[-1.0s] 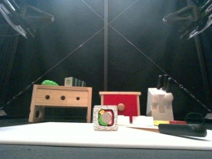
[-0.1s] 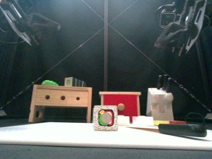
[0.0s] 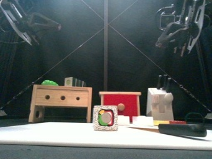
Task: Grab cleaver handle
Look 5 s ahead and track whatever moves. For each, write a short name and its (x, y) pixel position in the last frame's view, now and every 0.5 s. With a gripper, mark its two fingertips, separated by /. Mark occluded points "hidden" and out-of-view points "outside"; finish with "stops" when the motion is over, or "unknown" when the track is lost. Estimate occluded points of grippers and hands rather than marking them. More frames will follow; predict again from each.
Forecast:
toy cleaver with black handle: (167, 129) (167, 129) (167, 129) (167, 129) (167, 129) (167, 129) (167, 128) (167, 124) (167, 119) (168, 115) (169, 114)
left gripper: (60, 28)/(39, 44) (61, 31)/(39, 47) (62, 36)/(38, 50) (61, 38)/(38, 52) (60, 40)/(37, 53) (60, 41)/(36, 54) (60, 42)/(36, 55) (59, 43)/(35, 56) (59, 45)/(35, 56) (58, 46)/(34, 57) (57, 48)/(33, 59)
right gripper: (158, 46)/(175, 52) (168, 57)/(183, 57) (175, 67)/(186, 64) (176, 83)/(182, 79) (169, 102)/(174, 99) (169, 117)/(180, 119) (171, 131)/(181, 127) (174, 127)/(182, 124) (177, 123)/(182, 121) (181, 120)/(184, 118) (186, 118)/(187, 117)

